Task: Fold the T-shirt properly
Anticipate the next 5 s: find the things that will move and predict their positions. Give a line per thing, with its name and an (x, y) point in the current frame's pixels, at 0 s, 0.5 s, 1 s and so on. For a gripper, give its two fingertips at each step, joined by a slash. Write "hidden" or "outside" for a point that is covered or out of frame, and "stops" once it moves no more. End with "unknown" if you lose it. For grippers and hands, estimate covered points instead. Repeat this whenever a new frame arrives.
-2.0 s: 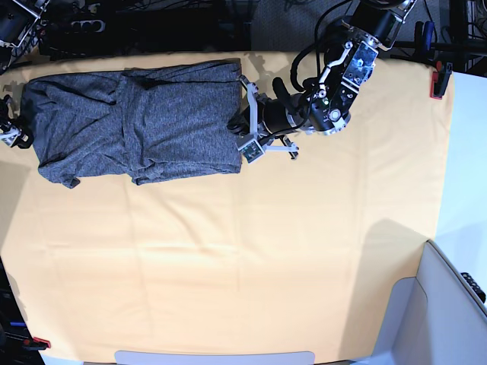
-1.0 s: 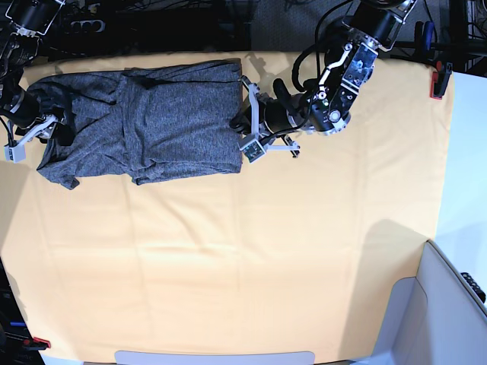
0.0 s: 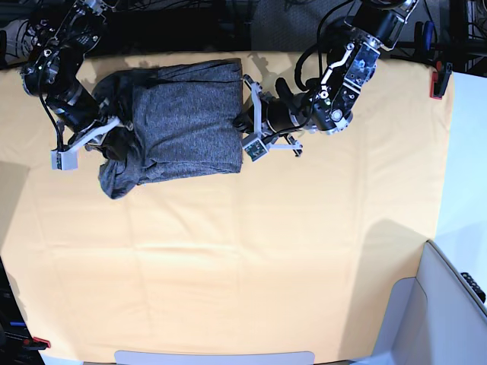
dark grey T-shirt: (172, 123) (177, 122) (183, 122) (190, 123) stops
robot's left gripper: (236, 124)/(236, 123) (236, 125)/(236, 124) (257, 140)/(257, 139) (276, 155)/(276, 155) (294, 165)/(293, 164) (307, 172)/(306, 171) (310, 163)/(309, 163) (310, 163)/(309, 163) (309, 159)/(308, 159) (309, 160)/(309, 159) (309, 153)/(308, 153)
robot's right gripper: (132, 151)/(132, 151) (212, 146)/(212, 146) (254, 148)/(254, 148) (289, 133)/(289, 133) (289, 130)/(289, 130) (288, 148)/(288, 148) (196, 184)/(196, 184) (190, 166)/(190, 166) (191, 162)/(191, 162) (192, 163)/(192, 163) (199, 163)/(199, 163)

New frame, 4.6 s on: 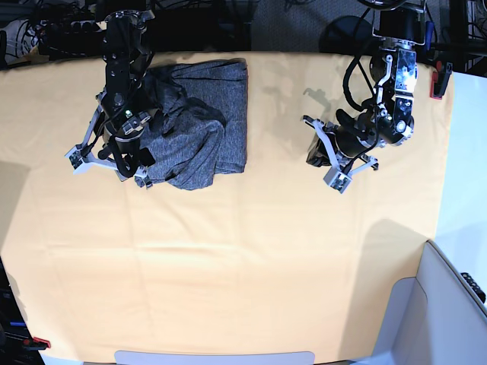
robot's left gripper: (309, 160)/(308, 159) (309, 151)/(308, 150) (309, 152)/(308, 152) (308, 153)/(308, 152) (308, 153)/(308, 152) (309, 152)/(308, 152) (308, 152)/(308, 152) (309, 149)/(309, 149) (309, 150)/(309, 150) (316, 138)/(315, 138) (315, 131)/(314, 131)
robot's right gripper: (193, 163)/(193, 163) (203, 162)/(203, 162) (207, 144)/(207, 144) (261, 130)/(261, 130) (299, 102)/(299, 102) (224, 161)/(224, 161) (252, 160)/(252, 160) (284, 153)/(282, 157) (283, 181)/(280, 184) (196, 187)/(196, 187) (169, 195)/(169, 195)

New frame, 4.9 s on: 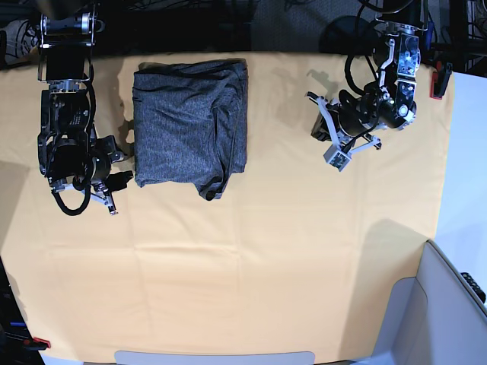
dark grey T-shirt: (191, 125) (192, 125) (193, 125) (193, 125) (193, 125) (193, 125) (193, 126) (193, 126) (199, 126) (207, 127) (214, 128)
robot's left gripper: (315, 133)/(315, 132) (315, 128)/(314, 128) (308, 112)/(301, 107) (290, 104)/(280, 97) (259, 91)/(249, 86) (252, 85)/(242, 79) (237, 74)/(228, 67) (228, 76)/(226, 74) (243, 82)/(243, 81) (271, 93)/(271, 92) (290, 119)/(289, 119)
robot's right gripper: (170, 195)/(170, 195) (189, 188)/(189, 188) (199, 179)/(199, 179) (201, 176)/(201, 176) (201, 176)/(201, 176) (200, 175)/(200, 175) (198, 174)/(198, 174) (198, 174)/(198, 174) (194, 159)/(194, 159) (185, 156)/(185, 156) (186, 152)/(186, 152)

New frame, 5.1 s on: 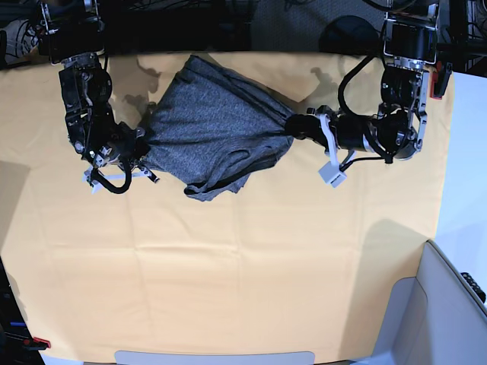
dark grey T-shirt: (215, 129) (218, 132) (220, 135) (220, 135) (219, 135) (219, 136) (223, 141) (233, 143) (238, 143) stops
robot's left gripper: (291, 125)/(290, 124) (295, 145)/(295, 144) (290, 160)/(289, 160) (289, 160)/(288, 159) (270, 166)/(270, 165) (263, 186)/(262, 185) (260, 189)/(259, 189) (265, 198)/(264, 198) (283, 203)/(282, 203) (291, 203)/(290, 203) (296, 209)/(288, 207)
robot's right gripper: (184, 149)/(184, 149) (175, 133)/(175, 133) (179, 118)/(179, 118) (184, 101)/(184, 101) (206, 98)/(206, 98) (232, 94)/(229, 95) (245, 89)/(245, 89) (245, 79)/(245, 79) (235, 77)/(235, 77) (225, 78)/(225, 78) (223, 80)/(223, 80)

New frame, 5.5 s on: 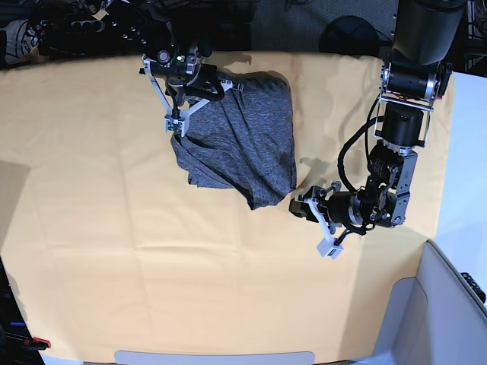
robot's left gripper: (297, 209)/(290, 207) (297, 209)/(290, 207) (297, 209)/(290, 206) (297, 208)/(290, 206) (303, 207)/(296, 205) (349, 189)/(341, 187) (381, 156)/(372, 153) (383, 132)/(374, 129) (400, 86)/(391, 83) (390, 22)/(383, 23) (345, 12)/(339, 15)
robot's right gripper: (221, 77)/(221, 77) (221, 78)/(221, 78) (219, 78)/(219, 78) (212, 73)/(212, 73) (185, 92)/(185, 92) (174, 79)/(174, 79) (176, 56)/(167, 60) (145, 12)/(135, 17) (142, 16)/(132, 21) (114, 14)/(106, 18) (114, 8)/(107, 13)

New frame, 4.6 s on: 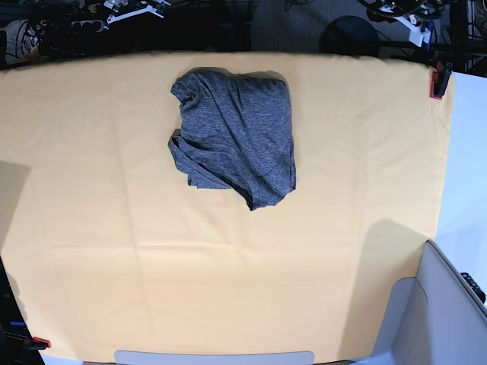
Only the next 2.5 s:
robot's left gripper: (375, 14)/(369, 16) (340, 10)/(335, 12) (327, 11)/(320, 12) (306, 12)/(299, 10) (314, 18)/(306, 17) (296, 19)/(289, 18)
robot's right gripper: (112, 15)/(104, 20) (115, 4)/(108, 9) outside/(144, 4) outside/(164, 2) (182, 4)/(174, 5) (186, 4)/(178, 3)

